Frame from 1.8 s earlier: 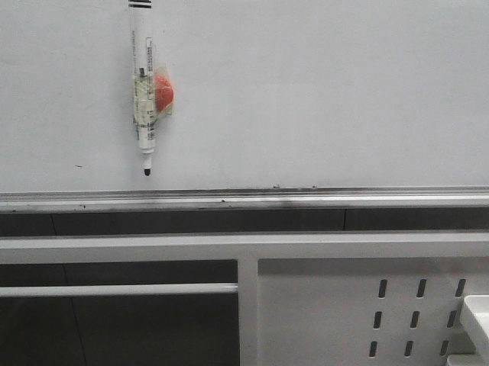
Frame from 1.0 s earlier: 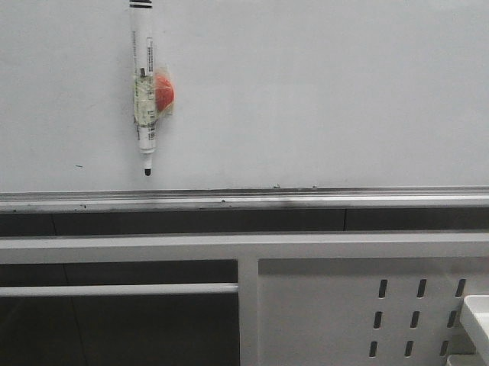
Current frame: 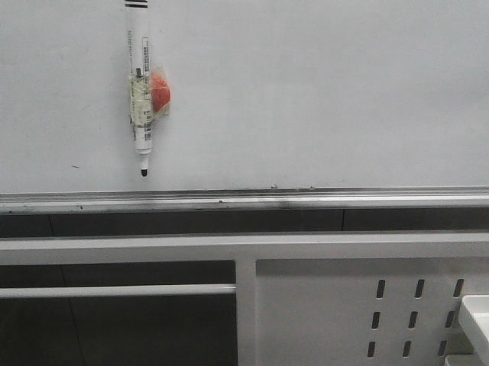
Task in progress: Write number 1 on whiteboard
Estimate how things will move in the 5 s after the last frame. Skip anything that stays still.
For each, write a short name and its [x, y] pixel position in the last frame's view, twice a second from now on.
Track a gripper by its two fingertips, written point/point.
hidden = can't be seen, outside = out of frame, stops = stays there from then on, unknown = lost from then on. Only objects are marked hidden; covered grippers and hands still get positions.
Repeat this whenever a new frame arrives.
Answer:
white marker with taped red magnet: [144, 85] [144, 85] [144, 85] [144, 85] [144, 85] [144, 85] [144, 85] [144, 85] [144, 85] [187, 84] [262, 109]
left gripper: outside outside outside outside outside outside outside [157, 135]/[110, 126] [177, 140]/[134, 130] [212, 143]/[183, 134] [248, 180]/[229, 158]

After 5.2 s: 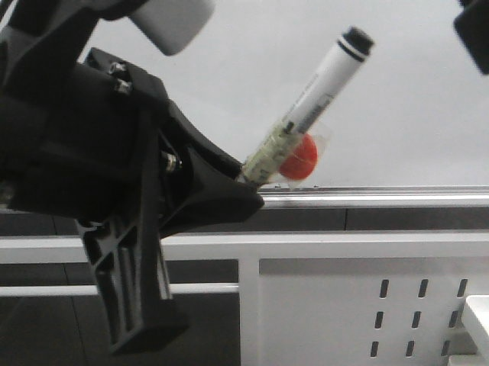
white marker with taped red magnet: [294, 127] [317, 158] [336, 101] [335, 101] [331, 100] [354, 41] [387, 8] [371, 28] [355, 48] [332, 92] [306, 150]
left gripper: [260, 201]/[241, 171] [264, 225]/[252, 185] [278, 178]/[264, 137] [279, 178]/[265, 136] [283, 186]/[268, 130] [287, 175]/[262, 72] outside outside outside outside outside
right gripper: [466, 44]/[463, 0] [371, 104]/[368, 49] [377, 122]/[390, 65] [362, 119]/[368, 68] [351, 116]/[353, 68] [353, 82]/[358, 32] outside outside [361, 64]/[361, 46] [346, 100]/[345, 80] [319, 159]/[318, 138]

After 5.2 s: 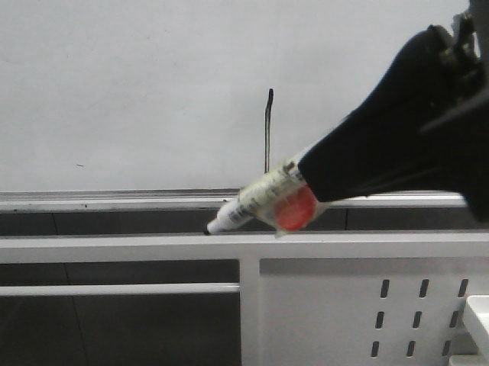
white marker with taped red magnet: [295, 174] [302, 86] [288, 76] [255, 53] [241, 54] [242, 51] [247, 51] [191, 47] [136, 42] [98, 97] [108, 119]
left gripper: outside outside [207, 162]/[174, 104] [241, 136]/[206, 83] [240, 130]/[209, 85] [238, 126]/[208, 88] [238, 120]/[210, 90] [194, 112]/[166, 89] [151, 103]/[122, 88] [122, 160]/[91, 154] [128, 170]/[101, 164]
right gripper: [309, 183]/[307, 161] [323, 83]/[313, 63] [309, 68]/[296, 48] [281, 42]/[264, 21] [264, 48]/[245, 25] [264, 46]/[245, 21] [270, 46]/[251, 21] outside outside outside outside

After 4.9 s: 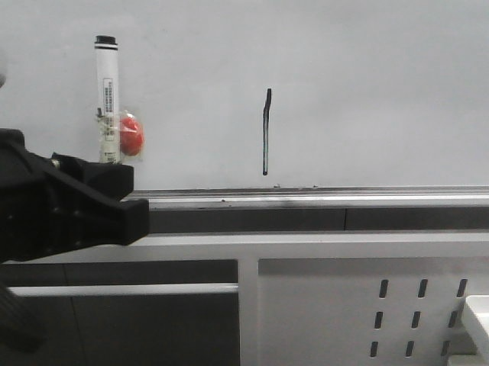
white marker with taped red magnet: [110, 124] [107, 103] [114, 106] [81, 97] [85, 92] [89, 87] [95, 82] [105, 79] [104, 82] [103, 86] [103, 86]
left gripper: [128, 177]/[102, 172] [131, 151]/[102, 144] [136, 154]/[109, 145] [100, 148]/[75, 137] [102, 139]/[78, 130] [103, 130]/[80, 123] [111, 120]/[88, 115] [134, 110]/[96, 108] [133, 98]/[70, 91] [89, 61]/[30, 48] outside

